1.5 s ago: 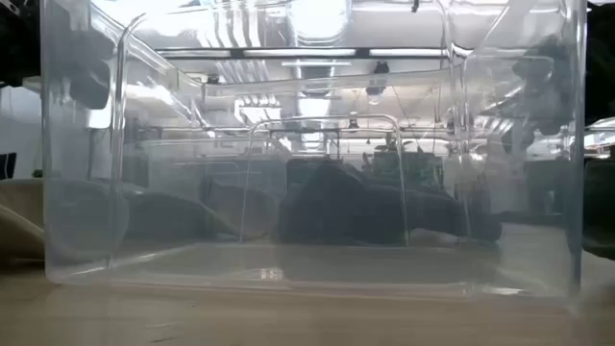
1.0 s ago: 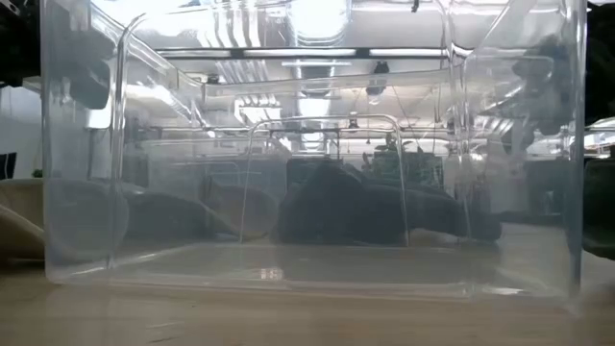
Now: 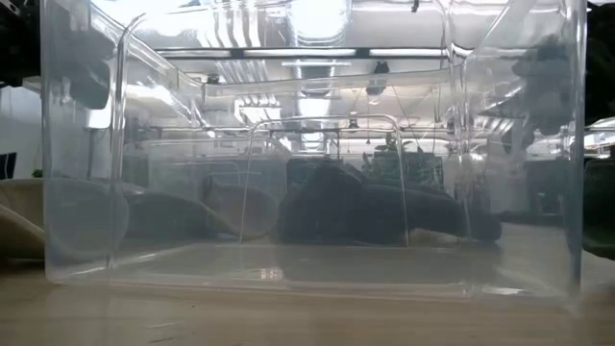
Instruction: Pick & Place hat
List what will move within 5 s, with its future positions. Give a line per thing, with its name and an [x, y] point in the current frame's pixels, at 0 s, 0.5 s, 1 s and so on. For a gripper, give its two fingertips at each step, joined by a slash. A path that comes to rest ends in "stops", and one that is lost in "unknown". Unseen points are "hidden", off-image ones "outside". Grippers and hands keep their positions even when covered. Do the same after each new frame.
dark green baseball cap: [605, 221] [605, 221] [605, 221] [605, 221] [605, 221] [605, 220] [605, 214] [601, 157] hidden hidden hidden
right gripper: [495, 108]/[519, 115] [484, 102]/[514, 111] [473, 96]/[509, 108] [497, 111]/[533, 123] [521, 127]/[557, 138] [548, 144]/[591, 152] [575, 168]/[605, 168] [586, 114]/[610, 110] outside outside outside

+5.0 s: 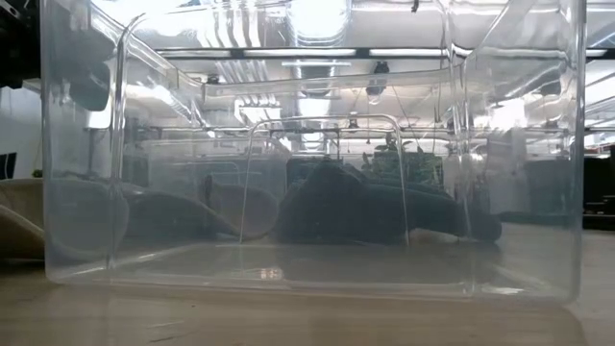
dark green baseball cap: hidden hidden hidden [330, 18] [320, 35] [312, 70] [312, 158] [312, 187] stops
right gripper: outside outside outside outside outside [379, 37]/[405, 36] [374, 52]/[390, 46] outside outside outside [476, 159]/[509, 161]

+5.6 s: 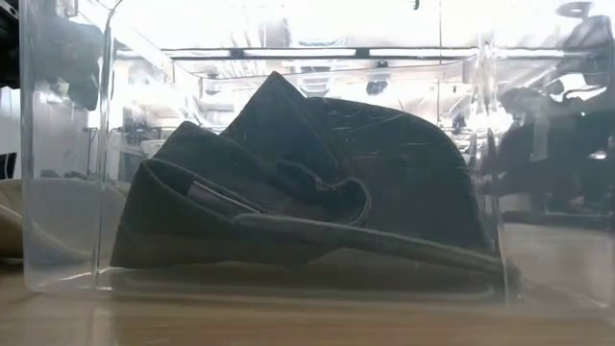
dark green cap with white label: hidden hidden hidden hidden hidden [404, 123] [378, 73] [357, 24] hidden hidden [206, 25]
right gripper: [466, 183]/[500, 192] [452, 202]/[485, 210] [442, 207]/[464, 211] [446, 191]/[457, 194] [445, 149]/[456, 152] [428, 101]/[439, 106] [414, 46]/[426, 51] [404, 5]/[415, 10] outside outside outside

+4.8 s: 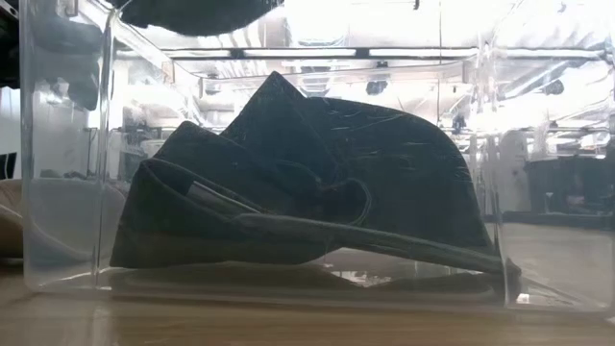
dark green baseball cap: [312, 187] [312, 189] [309, 204] stops
dark green cap with white label: [202, 8] [211, 50] [315, 130] stops
right gripper: outside outside [401, 14]/[452, 13] [363, 13]/[392, 19] [339, 21]/[356, 31] [332, 44]/[359, 51] [333, 69]/[367, 74] [365, 101]/[399, 106] [380, 135]/[413, 139] [380, 168]/[413, 173] [397, 178]/[420, 181]

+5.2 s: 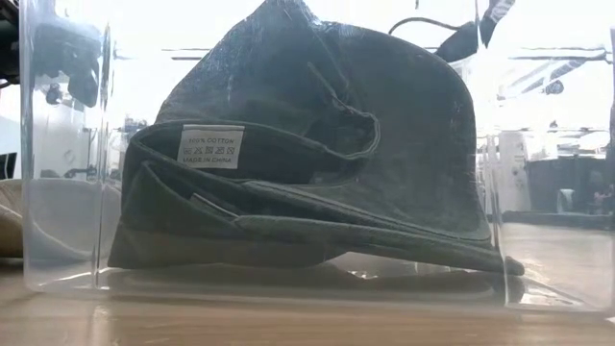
right gripper: [404, 183]/[423, 185] [389, 149]/[408, 152] [356, 96]/[375, 100] [325, 73]/[344, 77] [300, 69]/[321, 73] [282, 72]/[306, 77] [263, 76]/[291, 81] [252, 100]/[281, 105] [253, 103]/[282, 108] [255, 84]/[283, 88] [255, 78]/[283, 83]

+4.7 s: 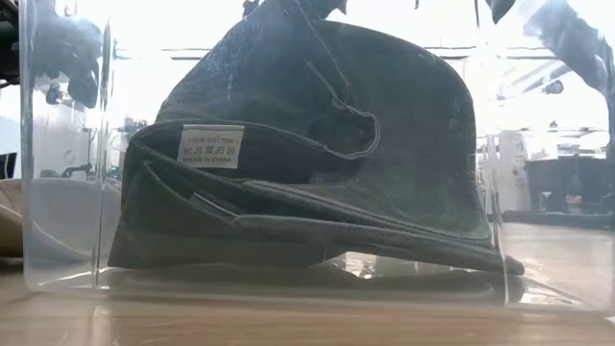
right gripper: [255, 72]/[283, 77] [255, 82]/[283, 87] [246, 112]/[278, 117] [232, 153]/[265, 158] [219, 183]/[252, 187] [211, 201]/[241, 205] [212, 201]/[234, 204] [214, 186]/[232, 189] [215, 172]/[229, 175] [212, 140]/[223, 143] [200, 82]/[211, 86]

